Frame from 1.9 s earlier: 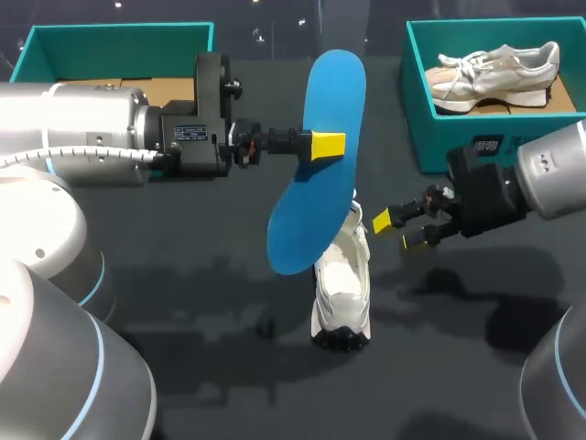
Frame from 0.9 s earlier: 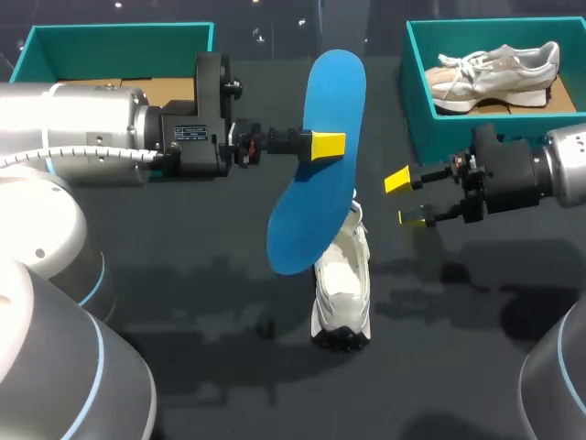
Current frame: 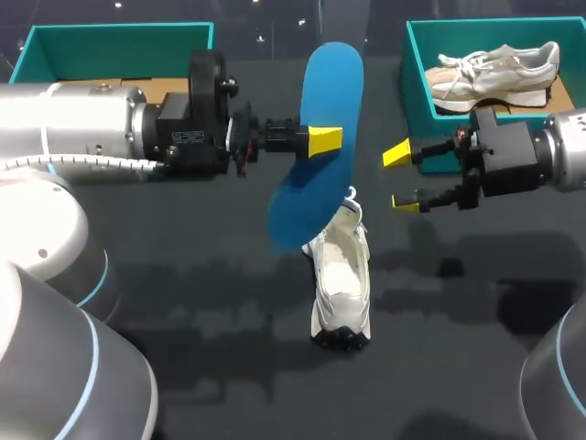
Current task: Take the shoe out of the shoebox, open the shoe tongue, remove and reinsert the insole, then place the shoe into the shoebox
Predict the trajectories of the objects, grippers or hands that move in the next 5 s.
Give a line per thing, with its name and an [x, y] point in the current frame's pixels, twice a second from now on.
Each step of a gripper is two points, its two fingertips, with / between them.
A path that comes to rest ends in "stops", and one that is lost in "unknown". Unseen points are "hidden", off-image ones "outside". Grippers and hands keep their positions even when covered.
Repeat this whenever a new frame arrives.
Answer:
blue and black insole: [319, 151] [306, 136] [299, 132] [296, 137] [295, 141] [299, 144] [306, 145] [313, 146] [317, 145] [320, 144] [322, 146]
robot's left gripper: [341, 136]/[341, 137] [325, 133]/[325, 136] [310, 142]/[310, 145] [308, 157]/[308, 161] [307, 168]/[307, 171] [313, 172]/[313, 174] [321, 175]/[321, 177] [329, 172]/[328, 174] [333, 169]/[332, 171] [338, 170]/[337, 172] [340, 171]/[339, 175]
robot's right gripper: [382, 164]/[391, 200] [378, 150]/[383, 191] [371, 140]/[374, 184] [368, 134]/[368, 180] [359, 117]/[360, 161] [341, 122]/[343, 161] [329, 125]/[334, 156] [318, 133]/[322, 151] [316, 136]/[319, 149] [315, 142]/[316, 148] [316, 145]/[317, 147]

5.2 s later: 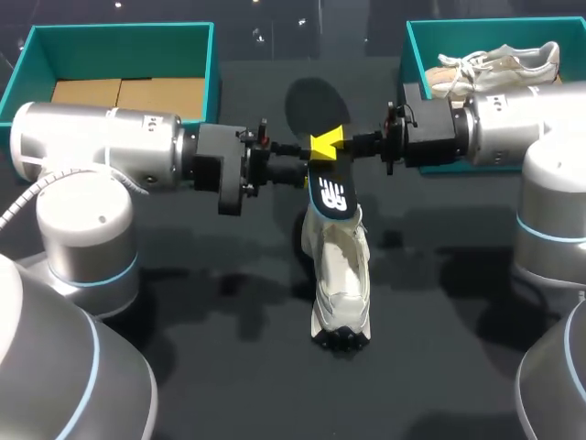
blue and black insole: [322, 147] [324, 160] stops
robot's left gripper: [333, 157]/[329, 173] [278, 122]/[262, 160] [266, 115]/[251, 154] [265, 93]/[236, 126] [282, 81]/[237, 104] [320, 97]/[263, 110] [339, 110]/[275, 111] [350, 105]/[286, 105] [362, 84]/[297, 90] [334, 65]/[273, 91] [295, 72]/[244, 109]
robot's right gripper: [317, 146]/[317, 148] [317, 160]/[318, 162] stops

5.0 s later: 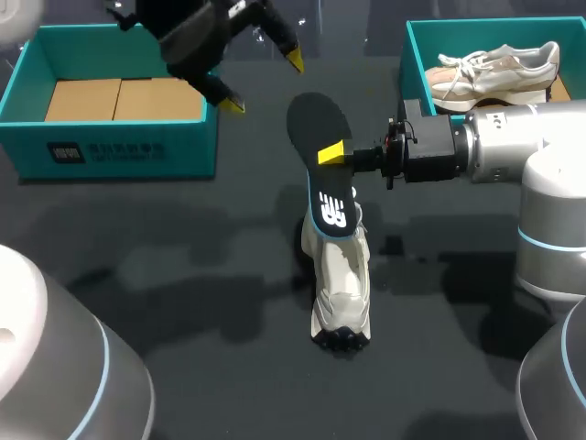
blue and black insole: [324, 162] [324, 162] [324, 162] [323, 162] [309, 169] [296, 173] [290, 174] [287, 175] [287, 175] [283, 178] [269, 182]
robot's left gripper: [295, 72]/[244, 109] [266, 87]/[229, 132] [252, 90]/[231, 140] [250, 106]/[238, 157] [257, 131]/[251, 176] [272, 147]/[272, 173] [282, 151]/[281, 170] [290, 152]/[290, 164] [294, 154]/[293, 161] [295, 158]/[295, 160] [281, 158]/[281, 161]
robot's right gripper: [317, 160]/[318, 162] [317, 160]/[318, 162] [317, 160]/[318, 162] [316, 161]/[317, 163] [302, 166]/[303, 168] [289, 170]/[289, 173] [283, 171]/[283, 173] [279, 171]/[279, 174] [280, 172]/[280, 175] [282, 172]/[282, 175] [316, 165]/[316, 191]

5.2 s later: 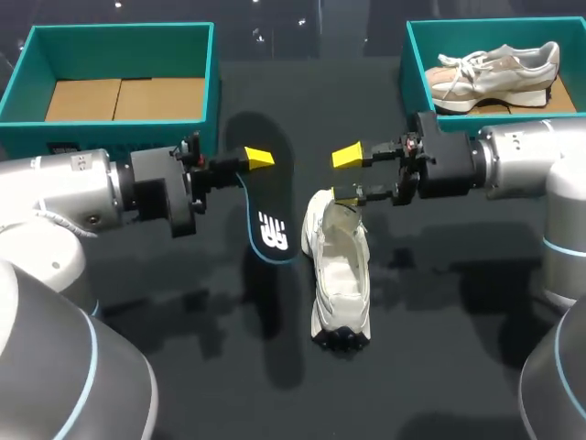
blue and black insole: [264, 184] [250, 216] [243, 229] [251, 234] [268, 249] [274, 259] [286, 274] [298, 290] [314, 305] [324, 305] [328, 304]
robot's left gripper: [271, 163]/[271, 166] [259, 197]/[259, 200] [251, 207]/[250, 210] [260, 213]/[260, 217] [271, 247]/[270, 251] [276, 259]/[275, 263] [292, 287]/[291, 292] [299, 287]/[299, 291] [314, 295]/[313, 299] [324, 296]/[323, 300] [331, 297]/[330, 301]
robot's right gripper: [332, 164]/[331, 193] [339, 179]/[342, 199] [372, 210]/[376, 201] [385, 232]/[386, 209] [415, 272]/[411, 231] [402, 287]/[397, 241] [388, 298]/[384, 252] [381, 305]/[379, 259] [376, 308]/[375, 264] [376, 313]/[377, 269] [375, 312]/[378, 269]

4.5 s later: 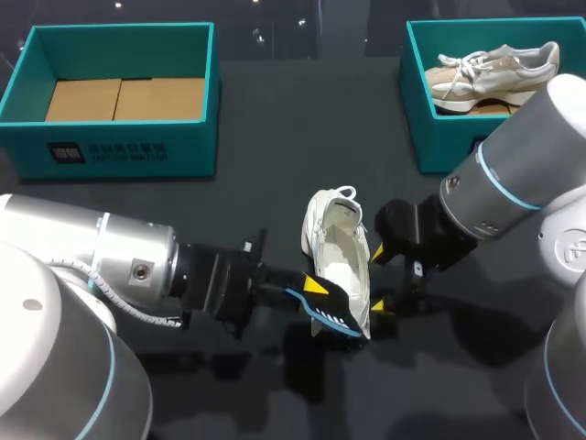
blue and black insole: [324, 305] [328, 304] [333, 302] [341, 290] [346, 284] [347, 284] [347, 285] [348, 290] [347, 291] [344, 291] [345, 284]
robot's left gripper: [324, 296]/[323, 300] [331, 297]/[330, 301] [333, 295]/[332, 299] [346, 285]/[345, 289] [357, 282]/[356, 286] [360, 284]/[359, 287] [358, 284]/[357, 288] [360, 290]/[359, 294] [358, 289]/[357, 293] [356, 289]/[355, 292] [356, 284]/[355, 287]

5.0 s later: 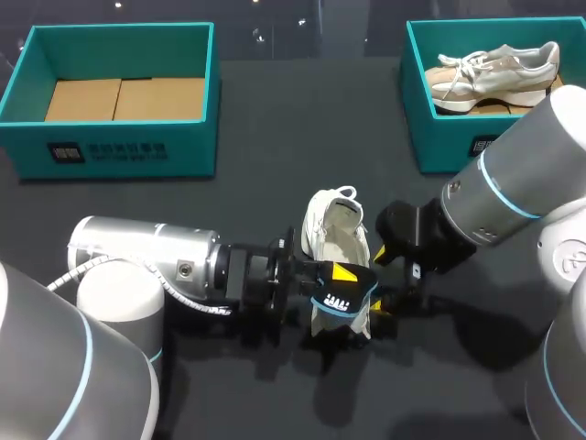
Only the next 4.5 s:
blue and black insole: [345, 284] [344, 281] [343, 276] [342, 269] [344, 263] [344, 260] stops
robot's left gripper: [356, 284]/[355, 287] [354, 281]/[354, 284] [352, 277]/[352, 280] [351, 273]/[350, 276] [352, 269]/[352, 273] [351, 267]/[350, 270] [352, 268]/[352, 271] [354, 263]/[353, 276] stops

